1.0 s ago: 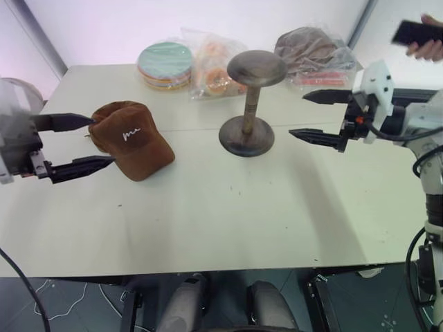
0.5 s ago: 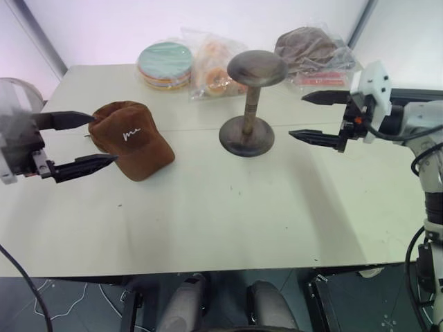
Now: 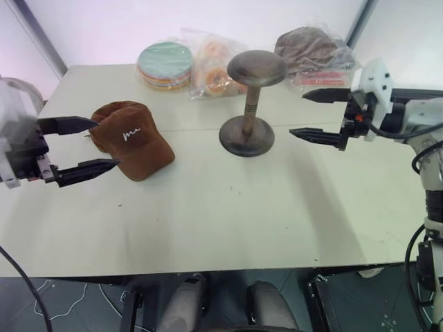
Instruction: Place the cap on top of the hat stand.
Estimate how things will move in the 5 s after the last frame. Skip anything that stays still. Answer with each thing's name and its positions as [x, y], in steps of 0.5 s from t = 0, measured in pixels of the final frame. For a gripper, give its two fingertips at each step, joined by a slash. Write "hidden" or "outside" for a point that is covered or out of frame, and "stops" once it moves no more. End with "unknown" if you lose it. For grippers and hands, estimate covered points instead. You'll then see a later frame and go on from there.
brown baseball cap: [132, 140] [132, 140] [132, 140] [132, 140] [132, 140] [135, 138] [142, 106] [150, 64] [158, 22] [219, 25] [267, 37]
left gripper: [100, 124]/[120, 161] [134, 156]/[152, 192] [137, 156]/[154, 183] [145, 165]/[156, 190] [131, 155]/[148, 181] [136, 160]/[146, 176] [139, 138]/[143, 143] [139, 98]/[144, 105] [140, 59]/[146, 66] [197, 64]/[201, 71] [239, 76]/[242, 84]
right gripper: [302, 96]/[289, 131] [300, 100]/[287, 133] [296, 103]/[284, 136] [293, 102]/[282, 136] [293, 101]/[281, 136] [295, 102]/[282, 136] [300, 99]/[287, 133] [307, 94]/[293, 129] [314, 88]/[299, 124] [332, 68]/[313, 104] [336, 82]/[315, 117]

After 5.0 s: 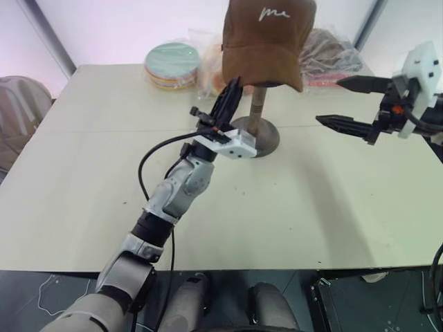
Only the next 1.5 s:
brown baseball cap: [267, 37] [264, 88] [263, 97] [263, 103]
left gripper: [239, 76]/[242, 84] [237, 121]/[239, 129] [237, 129]/[248, 151] [239, 143]/[257, 169]

